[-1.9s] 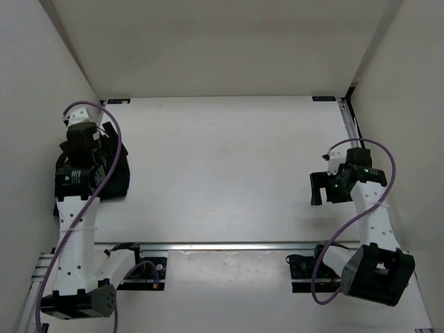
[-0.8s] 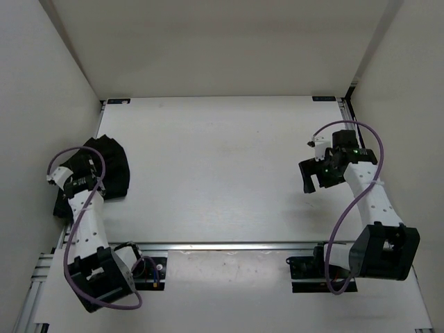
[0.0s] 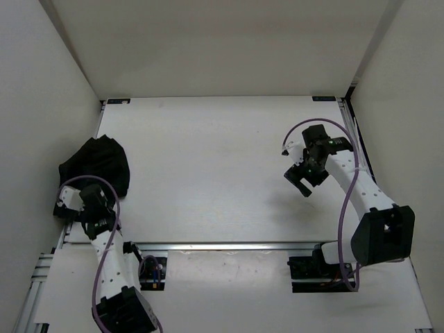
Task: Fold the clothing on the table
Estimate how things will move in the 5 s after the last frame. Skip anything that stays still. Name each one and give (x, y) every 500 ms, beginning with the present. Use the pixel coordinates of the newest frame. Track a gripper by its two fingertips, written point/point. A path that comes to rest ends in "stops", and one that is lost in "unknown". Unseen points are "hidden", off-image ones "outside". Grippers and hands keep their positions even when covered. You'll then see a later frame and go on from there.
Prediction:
black pleated skirt: (92, 176) (92, 176) (92, 176) (92, 175) (92, 174) (96, 172) (113, 169) (158, 166) (204, 162) (248, 159) (248, 159)
robot's left gripper: (99, 208)/(107, 186) (93, 206)/(98, 184) (88, 215)/(90, 194) (79, 216)/(78, 198) (75, 192)/(75, 192) (101, 157)/(101, 157) (116, 151)/(116, 151) (184, 131)/(184, 131) (179, 120)/(181, 119) (162, 151)/(171, 148) (157, 165)/(175, 158)
robot's right gripper: (305, 195)/(321, 178) (318, 195)/(332, 175) (323, 196)/(337, 175) (326, 194)/(341, 174) (326, 194)/(341, 174) (318, 191)/(335, 174) (308, 184)/(326, 170) (303, 184)/(322, 171) (290, 169)/(309, 160) (285, 170)/(304, 163) (286, 167)/(305, 164)

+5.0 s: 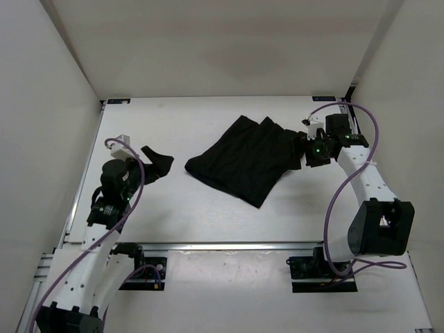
robot's left gripper: (155, 164)/(172, 157) (188, 162)/(208, 162) (165, 167)/(184, 163) (166, 184)/(183, 175) (148, 199)/(162, 185) (149, 204)/(163, 191) (145, 207)/(160, 193) stops
robot's right gripper: (287, 167)/(306, 164) (300, 155)/(315, 164) (289, 167)/(306, 168) (258, 188)/(269, 169) (223, 184)/(229, 163) (226, 191)/(234, 174) (224, 189)/(232, 174) (229, 187)/(236, 175) (236, 193)/(244, 180) (244, 195)/(252, 182) (247, 183)/(252, 175)

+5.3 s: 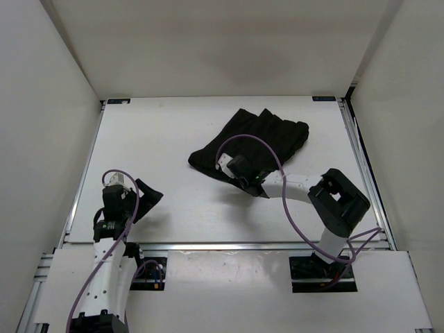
black pleated skirt: (250, 150) (250, 148) (250, 148) (253, 141) (253, 136) (250, 138) (246, 142) (247, 145) (250, 148) (253, 150) (253, 155)
robot's left gripper: (146, 208)/(161, 194) (147, 206)/(162, 193) (148, 207)/(162, 193) (148, 207)/(162, 193) (174, 193)/(187, 182) (208, 165)/(215, 152) (217, 181)/(227, 169) (230, 175)/(247, 166) (233, 171)/(233, 171) (226, 143)/(226, 143) (224, 145)/(224, 145)
robot's right gripper: (248, 182)/(253, 173) (251, 181)/(259, 170) (248, 184)/(257, 170) (252, 170)/(252, 170) (256, 105)/(256, 105) (256, 125)/(256, 125) (251, 121)/(251, 121) (251, 120)/(251, 120) (251, 116)/(251, 116) (261, 141)/(272, 134) (243, 152)/(257, 136)

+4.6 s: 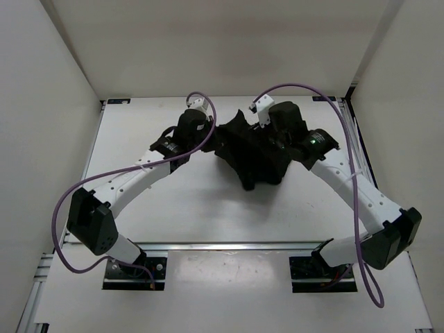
black pleated skirt: (254, 151) (252, 156) (251, 162) (250, 163) (248, 160) (246, 158) (244, 156) (242, 157) stops
robot's left gripper: (226, 140)/(226, 140) (225, 144)/(225, 144) (228, 142)/(228, 142) (228, 142)/(228, 142) (225, 137)/(225, 137) (226, 134)/(226, 134) (224, 134)/(224, 134) (195, 176)/(213, 172) (215, 202)/(234, 207) (209, 200)/(230, 210) (217, 195)/(238, 204)
robot's right gripper: (260, 142)/(275, 132) (239, 155)/(253, 140) (234, 173)/(246, 161) (236, 166)/(249, 156) (232, 171)/(245, 162) (236, 174)/(249, 166) (245, 165)/(245, 165) (262, 147)/(262, 147) (265, 147)/(265, 147) (268, 145)/(268, 145) (269, 144)/(269, 144)

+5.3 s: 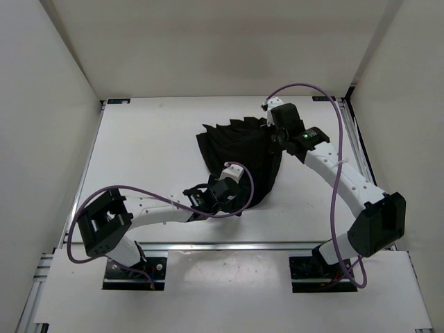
black pleated skirt: (241, 160) (242, 160) (243, 158) (246, 155) (247, 166) (251, 147) (250, 130) (235, 182) (228, 195) (227, 198) (227, 198)
robot's left gripper: (221, 195)/(242, 204) (220, 198)/(241, 207) (223, 190)/(241, 196) (227, 189)/(227, 189) (205, 171)/(205, 171) (207, 150)/(207, 150) (203, 114)/(203, 114) (189, 193)/(189, 193) (158, 194)/(177, 192) (157, 191)/(176, 181) (147, 208)/(163, 192)
robot's right gripper: (271, 144)/(271, 144) (271, 141)/(271, 141) (272, 141)/(272, 141) (274, 142)/(274, 142) (289, 179)/(289, 179) (289, 162)/(289, 162) (288, 115)/(288, 115) (278, 193)/(278, 193) (286, 195)/(307, 188) (280, 179)/(299, 176) (275, 163)/(289, 167)

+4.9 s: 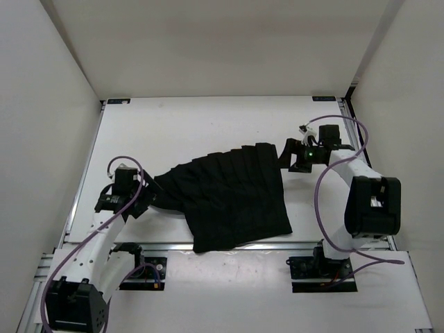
black pleated skirt: (227, 198) (227, 198) (228, 194) (219, 185) (219, 185) (219, 185) (219, 185) (219, 185) (219, 186) (219, 187) (240, 186)
robot's left gripper: (147, 207)/(163, 191) (150, 208)/(165, 192) (156, 179)/(156, 179) (133, 149)/(152, 138) (166, 179)/(187, 172) (156, 181)/(176, 173) (158, 186)/(178, 179) (167, 195)/(188, 192) (168, 190)/(190, 188) (166, 193)/(187, 190) (163, 201)/(184, 197)
robot's right gripper: (274, 166)/(288, 170) (276, 158)/(291, 161) (274, 163)/(288, 167) (268, 165)/(282, 168) (268, 165)/(281, 170) (270, 171)/(288, 172) (264, 189)/(281, 186) (277, 185)/(288, 185) (262, 201)/(274, 198) (263, 203)/(265, 202) (287, 202)/(292, 203)

